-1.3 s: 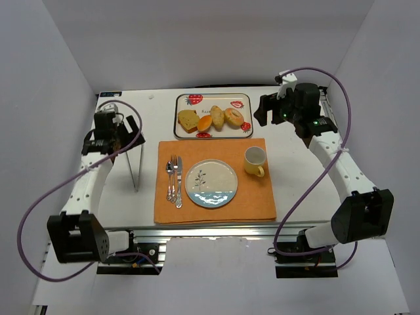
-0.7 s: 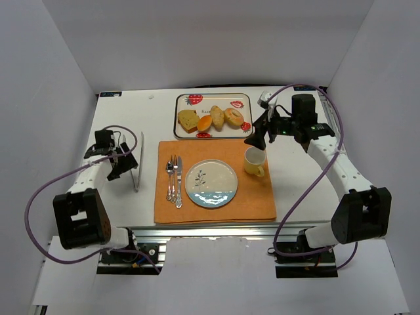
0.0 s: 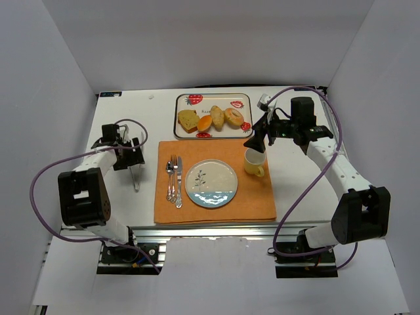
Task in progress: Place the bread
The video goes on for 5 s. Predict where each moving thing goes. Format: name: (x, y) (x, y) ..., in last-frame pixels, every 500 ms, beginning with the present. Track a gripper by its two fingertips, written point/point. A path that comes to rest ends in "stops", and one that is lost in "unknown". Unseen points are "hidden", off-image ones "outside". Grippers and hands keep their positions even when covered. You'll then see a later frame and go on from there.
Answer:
metal tongs: (135, 162) (135, 161) (140, 151) (158, 136) (165, 133) (169, 133) (171, 134) (174, 135) (176, 135) (175, 126) (176, 129)
yellow bread slice: (188, 121) (188, 121) (188, 121) (188, 121) (188, 121) (188, 121) (188, 121) (189, 120) (189, 120) (189, 111) (194, 114)
robot's left gripper: (128, 167)/(143, 162) (131, 170)/(141, 168) (143, 166)/(143, 166) (157, 141)/(161, 139) (167, 138)/(171, 135) (168, 139)/(173, 135) (170, 141)/(175, 137) (172, 141)/(178, 137) (176, 139)/(178, 138) (176, 132)/(178, 131) (174, 129)/(176, 127)
robot's right gripper: (243, 143)/(251, 128) (243, 143)/(251, 128) (247, 139)/(256, 124) (248, 138)/(257, 123) (249, 140)/(258, 126) stops

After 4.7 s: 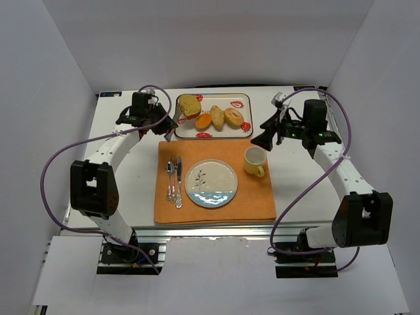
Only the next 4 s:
metal tongs: (175, 122) (178, 138) (180, 157) (187, 175) (189, 186) (182, 179) (157, 160) (137, 155) (139, 159)
yellow bread slice: (190, 106) (199, 122) (209, 138) (217, 163) (222, 179) stops
robot's left gripper: (175, 127)/(177, 126) (175, 131)/(177, 129) (179, 160)/(181, 159) (187, 188)/(189, 187) (184, 193)/(190, 192) (181, 186)/(187, 184) (152, 161)/(154, 161) (134, 164)/(142, 161) (127, 164)/(144, 158)
robot's right gripper: (251, 140)/(260, 127) (251, 140)/(260, 127) (252, 138)/(262, 125) (252, 136)/(261, 122) (252, 136)/(261, 123) (252, 136)/(261, 122) (252, 139)/(261, 124) (253, 144)/(260, 128) (254, 138)/(268, 126)

